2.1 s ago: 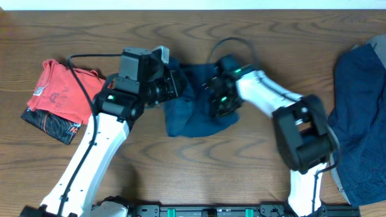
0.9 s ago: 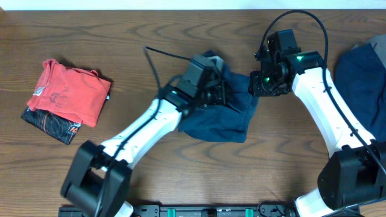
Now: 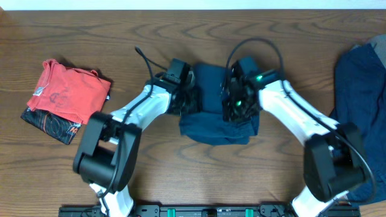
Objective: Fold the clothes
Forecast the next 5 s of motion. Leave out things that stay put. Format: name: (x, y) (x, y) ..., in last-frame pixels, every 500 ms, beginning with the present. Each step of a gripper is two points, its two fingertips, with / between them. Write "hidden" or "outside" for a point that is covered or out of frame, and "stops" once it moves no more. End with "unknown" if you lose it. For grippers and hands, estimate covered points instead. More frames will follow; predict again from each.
navy blue shorts: (220, 104) (224, 115) (225, 109) (227, 102) (226, 104) (230, 105) (230, 105) (232, 106) (188, 83) (81, 78) (80, 84)
robot's left gripper: (189, 109)/(202, 108) (189, 149)/(205, 147) (181, 95)/(206, 101) (180, 89)/(198, 92) (188, 130)/(192, 130) (184, 118)/(205, 120) (192, 97)/(213, 101) (209, 103)/(210, 103) (154, 72)/(154, 72) (52, 86)/(52, 85) (43, 100)/(61, 79)
robot's right gripper: (225, 120)/(228, 119) (231, 126)/(240, 125) (244, 100)/(260, 99) (243, 106)/(255, 105) (243, 123)/(255, 122) (249, 117)/(263, 117) (250, 118)/(265, 117) (250, 118)/(266, 117) (262, 97)/(282, 97) (266, 94)/(287, 94) (266, 94)/(291, 94)

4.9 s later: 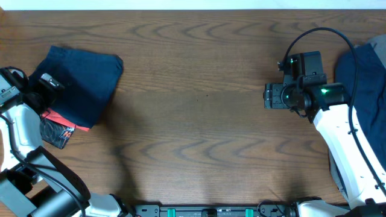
navy blue shorts: (78, 84) (91, 83) stops
robot's left gripper: (39, 105)/(58, 84) (104, 85)/(130, 75) (114, 101)/(143, 96) (117, 105)/(146, 100) (105, 122)/(138, 117) (102, 143)/(134, 136) stops
robot's right gripper: (265, 95)/(289, 95) (280, 92)/(309, 98) (288, 110)/(316, 117) (288, 110)/(317, 117) (306, 106)/(341, 111) (305, 135)/(341, 144) (305, 140)/(340, 150) (309, 138)/(345, 147) (307, 116)/(345, 120) (292, 122)/(328, 123) (292, 122)/(328, 123)

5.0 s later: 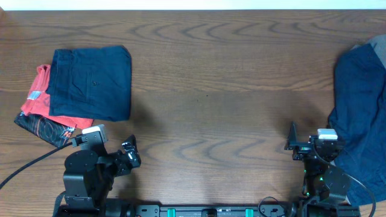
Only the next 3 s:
robot's left gripper: (102, 143)/(134, 136) (97, 149)/(129, 142) (97, 143)/(130, 139) (98, 121)/(131, 120) (104, 123)/(136, 122) (104, 123)/(136, 122) unknown

